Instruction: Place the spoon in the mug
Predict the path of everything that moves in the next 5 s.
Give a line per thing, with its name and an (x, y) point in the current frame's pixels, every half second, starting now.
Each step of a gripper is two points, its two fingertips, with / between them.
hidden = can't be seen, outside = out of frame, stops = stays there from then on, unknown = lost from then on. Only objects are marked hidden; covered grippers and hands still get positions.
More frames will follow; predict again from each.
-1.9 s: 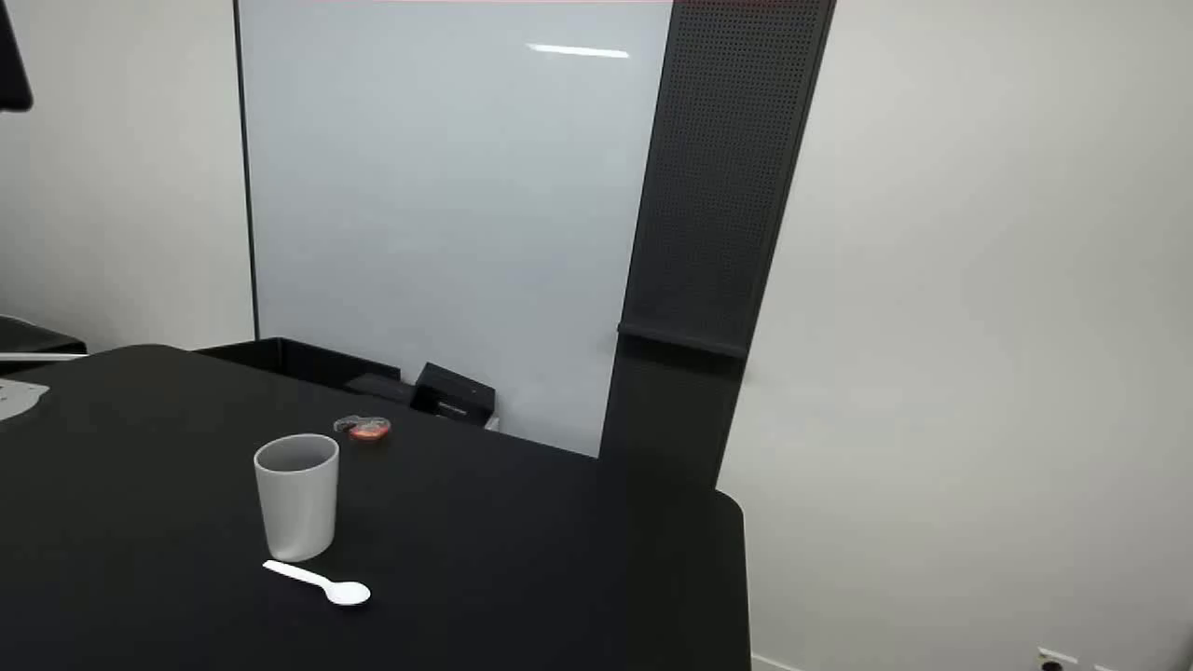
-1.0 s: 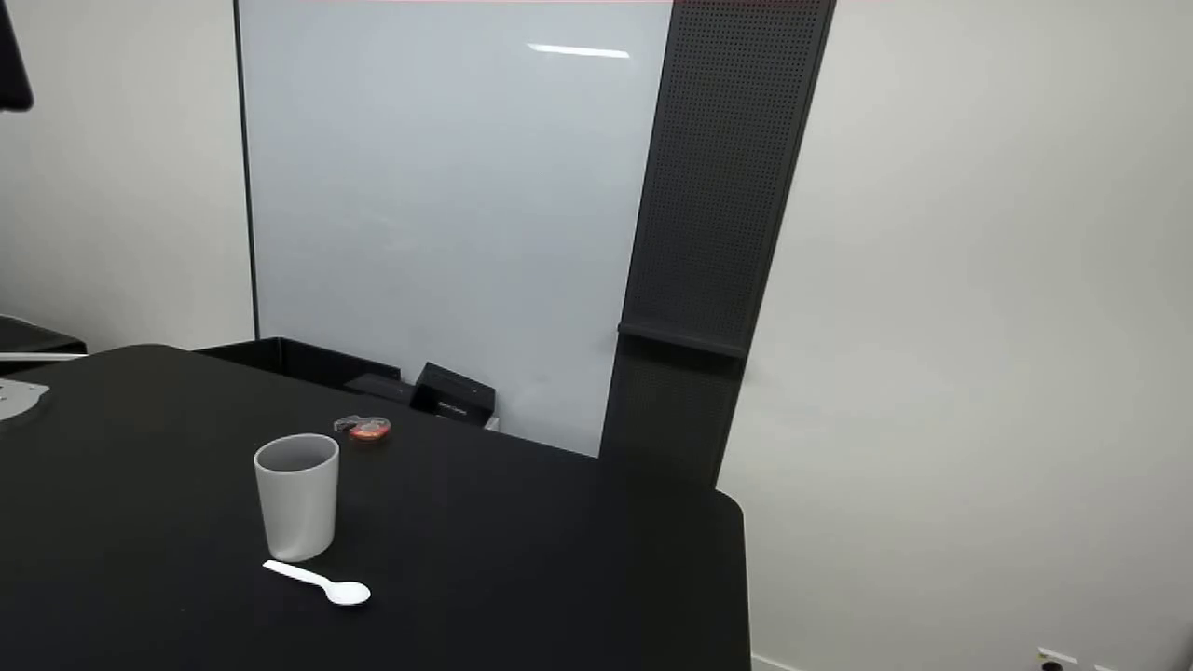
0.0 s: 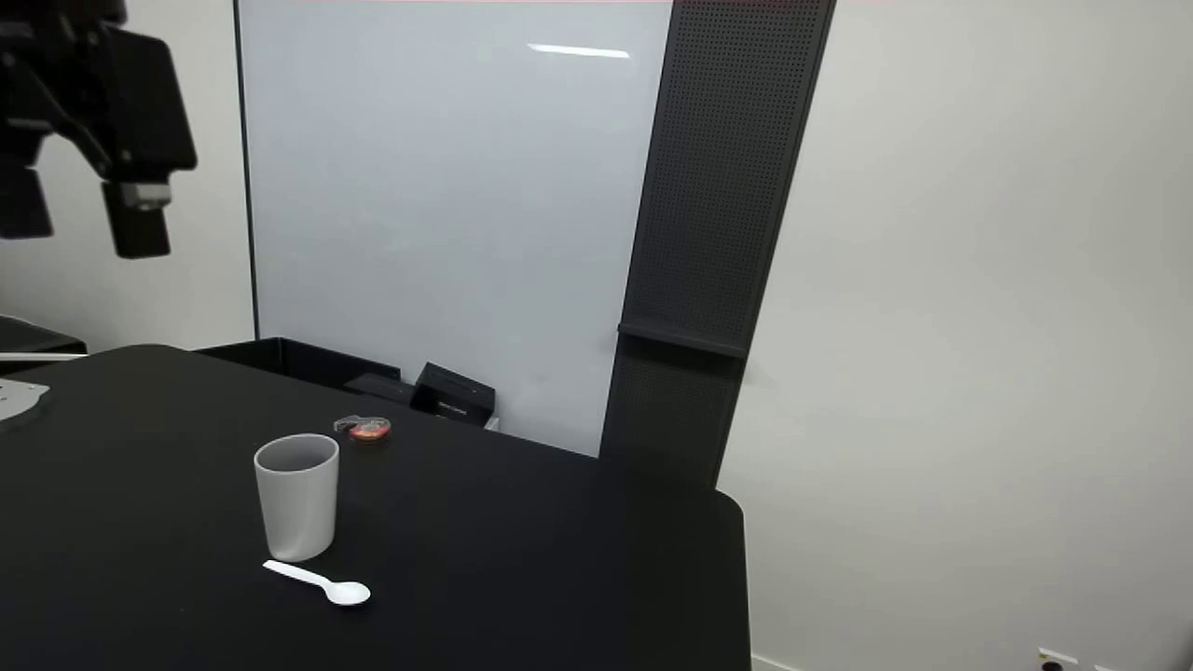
gripper: (143, 252)/(33, 234) (285, 294)/(231, 270) (359, 321)/(343, 293) (353, 369)/(373, 337) (344, 387)/(386, 352) (342, 419)/(390, 382) (316, 442)/(366, 403) (315, 443)/(364, 404) (316, 445)/(365, 406) (325, 472)/(373, 430) (320, 511)/(368, 467)

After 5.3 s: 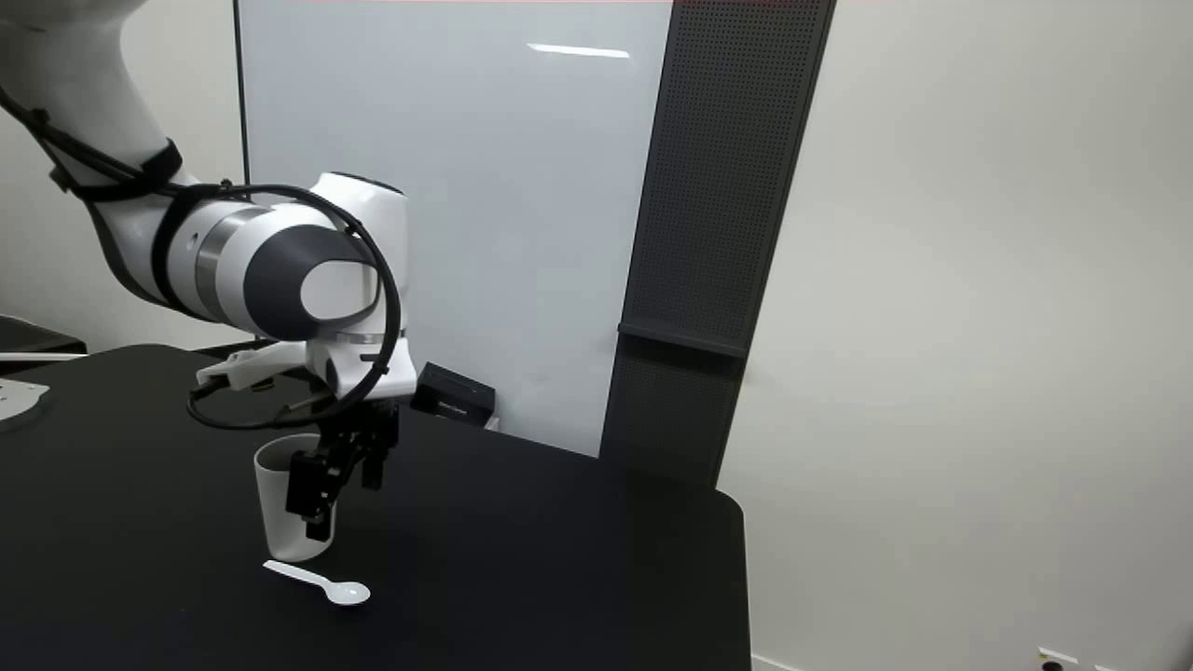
white plastic spoon: (322, 583) (322, 583) (322, 583) (322, 583) (323, 583) (324, 583) (335, 572) (385, 552) (436, 496) (434, 443) (432, 390)
gripper: (321, 535)/(370, 489) (317, 568)/(366, 519) (314, 580)/(362, 528) (308, 589)/(357, 535) (305, 603)/(353, 547) (319, 604)/(353, 563) (338, 585)/(351, 569) (392, 564)/(401, 550) (442, 504)/(448, 491) (462, 432)/(465, 420) (441, 394)/(444, 384)

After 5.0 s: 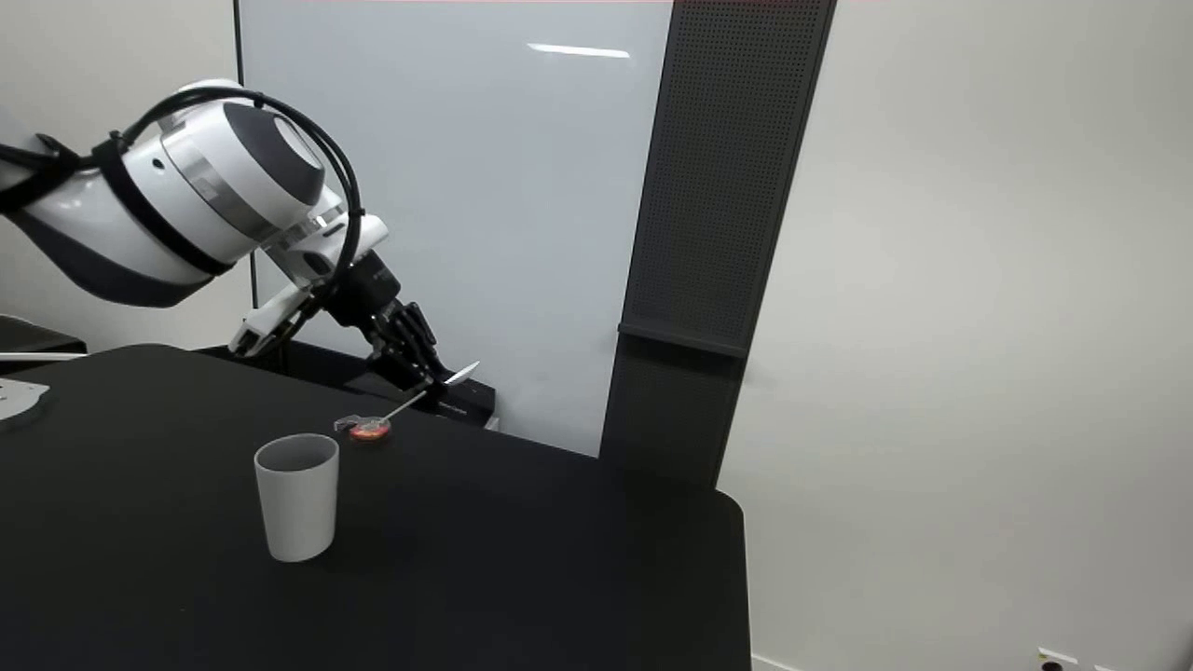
white plastic spoon: (432, 390) (402, 385) (375, 390) (355, 409) (348, 419) (334, 433) (308, 472) (291, 498) stops
gripper: (441, 394)/(444, 384) (417, 383)/(419, 374) (379, 385)/(381, 377) (368, 408)/(371, 400) (357, 419)/(360, 411) (344, 433)/(346, 424) (338, 457)/(341, 443) (324, 459)/(333, 426) (324, 435)/(310, 412) (297, 453)/(257, 438) (256, 474)/(188, 462)

